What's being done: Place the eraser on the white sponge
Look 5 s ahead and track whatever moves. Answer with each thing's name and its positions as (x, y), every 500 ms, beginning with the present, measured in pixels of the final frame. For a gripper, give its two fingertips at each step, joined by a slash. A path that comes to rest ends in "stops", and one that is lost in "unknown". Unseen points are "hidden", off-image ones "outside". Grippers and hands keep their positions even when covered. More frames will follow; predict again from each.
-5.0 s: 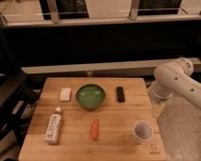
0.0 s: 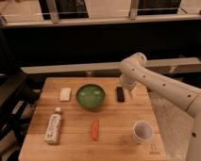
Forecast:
black eraser: (120, 94) (121, 95) (121, 95) (122, 95) (123, 95) (123, 96) (124, 96) (124, 96) (125, 97) stops
robot gripper: (132, 99)/(122, 90) (131, 99)/(123, 91) (131, 99)/(123, 92) (131, 99)/(123, 92) (130, 100)/(123, 93) (130, 100)/(124, 94) (129, 100)/(124, 94) (129, 100)/(124, 95) (129, 100)/(124, 95) stops

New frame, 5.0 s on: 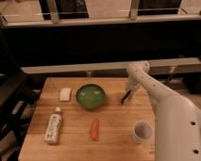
black eraser: (126, 97) (120, 97) (115, 96) (110, 96) (104, 95) (99, 95) (93, 94) (88, 94) (82, 93) (77, 93) (71, 92)
robot gripper: (128, 101)/(125, 97) (122, 100)/(119, 96) (117, 99)/(114, 96) (112, 99)/(108, 96) (106, 98)/(102, 95) (101, 97)/(97, 95) (95, 96)/(91, 94) (90, 96)/(86, 94) (85, 95)/(80, 94) (79, 94)/(75, 93) (74, 93)/(69, 93)

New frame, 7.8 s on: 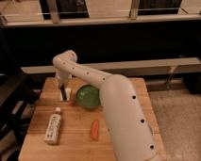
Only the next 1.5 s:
robot gripper: (66, 90)/(61, 91) (67, 90)/(62, 91) (68, 91)/(63, 92) (71, 90)/(58, 91)

